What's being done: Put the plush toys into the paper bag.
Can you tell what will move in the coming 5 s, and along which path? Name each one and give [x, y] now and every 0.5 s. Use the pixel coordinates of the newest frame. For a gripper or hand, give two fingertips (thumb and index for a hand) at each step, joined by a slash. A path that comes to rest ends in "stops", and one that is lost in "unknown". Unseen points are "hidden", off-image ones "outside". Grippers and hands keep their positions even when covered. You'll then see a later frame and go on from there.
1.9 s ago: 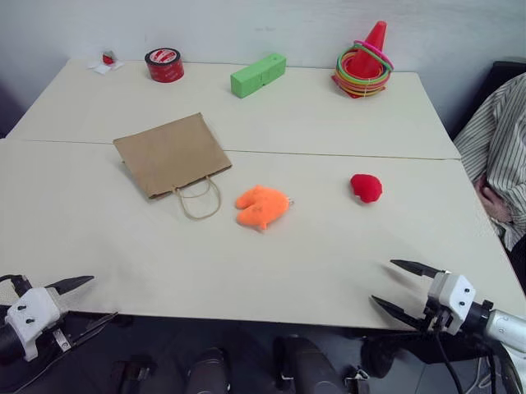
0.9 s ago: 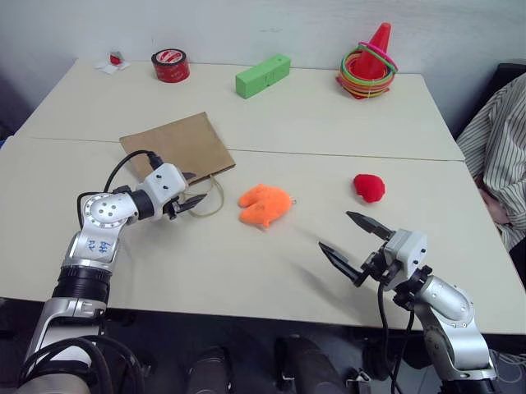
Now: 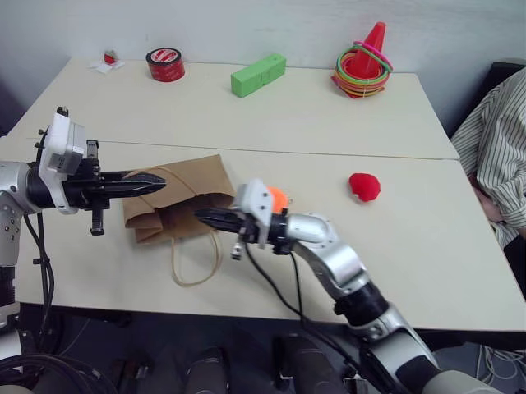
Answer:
brown paper bag: [179, 198] [174, 206] [168, 197] [175, 199] [180, 199] [181, 199] [182, 199] [182, 202] [177, 208] [178, 216] [183, 219]
orange plush toy: [262, 206] [256, 204] [258, 204] [263, 203] [264, 203] [266, 204] [269, 204] [234, 214] [203, 218] [200, 220] [203, 222]
red plush toy: [364, 186] [357, 183] [358, 184] [358, 184] [360, 185] [360, 184] [360, 183] [354, 181] stops
left gripper: [165, 181]/[166, 185] [170, 185]/[170, 189] [142, 113]/[143, 117] [157, 132]/[158, 136] [163, 151]/[164, 154] [166, 156]/[167, 160] [174, 160]/[174, 164] [185, 163]/[185, 167] [199, 165]/[199, 169] [203, 167]/[203, 171] [198, 168]/[199, 173]
right gripper: [195, 213]/[195, 216] [182, 214]/[181, 218] [197, 222]/[195, 226] [206, 217]/[203, 225] [312, 222]/[295, 247] [322, 217]/[308, 238] [278, 198]/[275, 209] [238, 205]/[236, 213] [203, 207]/[202, 214] [202, 200]/[193, 220] [297, 198]/[277, 226]
human hand: [496, 202]/[501, 220] [487, 196]/[492, 213] [489, 198]/[494, 215] [489, 198]/[494, 215] [491, 199]/[497, 216] [492, 199]/[498, 216] [492, 197]/[498, 214] [487, 194]/[492, 210] [482, 191]/[487, 208] [483, 191]/[488, 208] [486, 193]/[491, 210]

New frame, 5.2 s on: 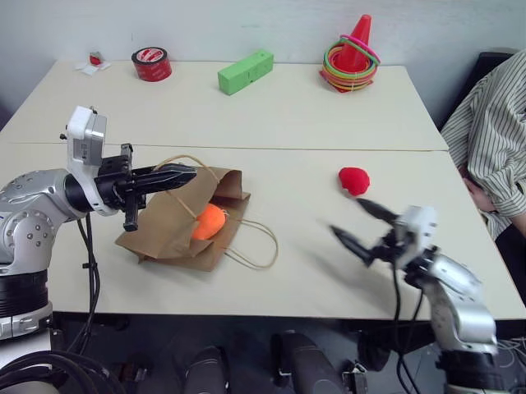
brown paper bag: [185, 219] [182, 219] [184, 220] [175, 221] [159, 223] [154, 226] [158, 230] [162, 231] [168, 231] [211, 222] [263, 192]
orange plush toy: [203, 222] [200, 222] [204, 222] [200, 223] [190, 225] [183, 226] [180, 228] [180, 228] [184, 229] [222, 221] [275, 190]
red plush toy: [354, 181] [347, 179] [346, 178] [299, 189] [225, 209] [194, 225] [190, 243] [191, 250] [193, 250] [219, 239] [261, 196]
left gripper: [196, 169]/[196, 173] [205, 166]/[205, 170] [210, 167]/[210, 171] [215, 169]/[215, 173] [222, 171]/[222, 175] [220, 172]/[221, 176] [210, 172]/[210, 176] [207, 173]/[207, 177] [207, 173]/[207, 177] [211, 161]/[212, 165] [222, 136]/[226, 145]
right gripper: [356, 199]/[330, 226] [398, 184]/[364, 200] [355, 173]/[342, 186] [295, 183]/[290, 194] [219, 202]/[215, 214] [196, 208]/[190, 231] [213, 211]/[208, 243] [236, 218]/[231, 245] [242, 236]/[237, 250] [277, 224]/[277, 228] [326, 163]/[325, 167]
human hand: [487, 194]/[492, 211] [479, 189]/[484, 205] [480, 189]/[485, 206] [479, 189]/[484, 205] [476, 187]/[480, 203] [475, 187]/[480, 202] [476, 187]/[480, 203] [478, 188]/[483, 204] [477, 188]/[482, 204] [486, 193]/[491, 210] outside

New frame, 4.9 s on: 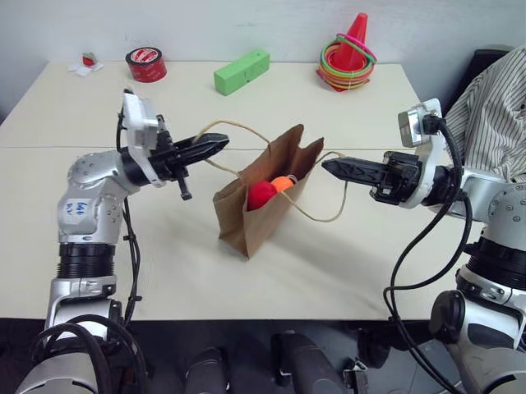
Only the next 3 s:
brown paper bag: [265, 193] [257, 187] [247, 187] [253, 189] [264, 188] [280, 207] [294, 236]
orange plush toy: [276, 191] [272, 185] [260, 181] [265, 183] [274, 183] [291, 202] [308, 229]
red plush toy: [261, 196] [261, 193] [253, 189] [256, 190] [265, 188] [280, 201] [294, 223]
left gripper: [228, 136]/[229, 140] [201, 135]/[212, 163] [168, 182]/[182, 220] [214, 198]/[245, 230] [235, 196]/[261, 213] [249, 208]/[254, 214] [247, 218]/[250, 223]
right gripper: [322, 163]/[321, 166] [339, 163]/[341, 170] [366, 200]/[356, 230] [330, 229]/[325, 247] [310, 239]/[310, 242] [352, 239]/[349, 247] [392, 245]/[385, 260]
human hand: outside outside [483, 191]/[488, 209] [485, 195]/[491, 212] [491, 198]/[497, 216] stops

